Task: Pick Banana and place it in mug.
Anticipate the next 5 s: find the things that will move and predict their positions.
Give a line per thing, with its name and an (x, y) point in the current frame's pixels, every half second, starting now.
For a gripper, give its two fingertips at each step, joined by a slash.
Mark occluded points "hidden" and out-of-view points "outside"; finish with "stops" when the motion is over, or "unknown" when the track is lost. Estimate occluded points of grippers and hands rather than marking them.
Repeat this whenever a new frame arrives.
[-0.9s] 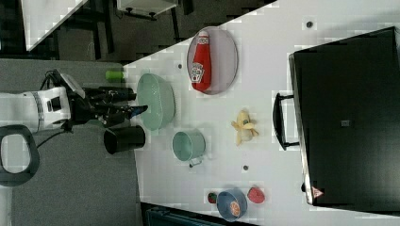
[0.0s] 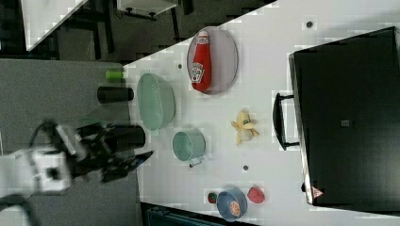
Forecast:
yellow peeled toy banana: (244, 127) (244, 127) (244, 127) (244, 125) (243, 121) (241, 118) (201, 122) (161, 126) (141, 135) (136, 141) (147, 141)
black two-finger robot gripper: (153, 152)/(140, 141) (198, 145)/(187, 138) (241, 139)/(232, 136) (247, 137)/(239, 135) (250, 132)/(244, 130) (252, 128)/(247, 126) (215, 134)/(210, 132) (178, 141)/(173, 138) (156, 150)/(151, 147) (148, 155)/(143, 151) (155, 155)/(149, 149)

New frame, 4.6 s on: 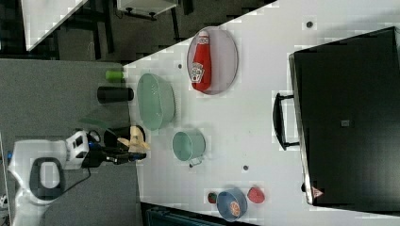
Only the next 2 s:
yellow peeled toy banana: (136, 142) (152, 141) (168, 140) (181, 141) (189, 144)
black two-finger robot gripper: (146, 156)/(142, 152) (158, 154)/(151, 148) (170, 152)/(161, 145) (175, 153)/(163, 144) (171, 157)/(157, 145)

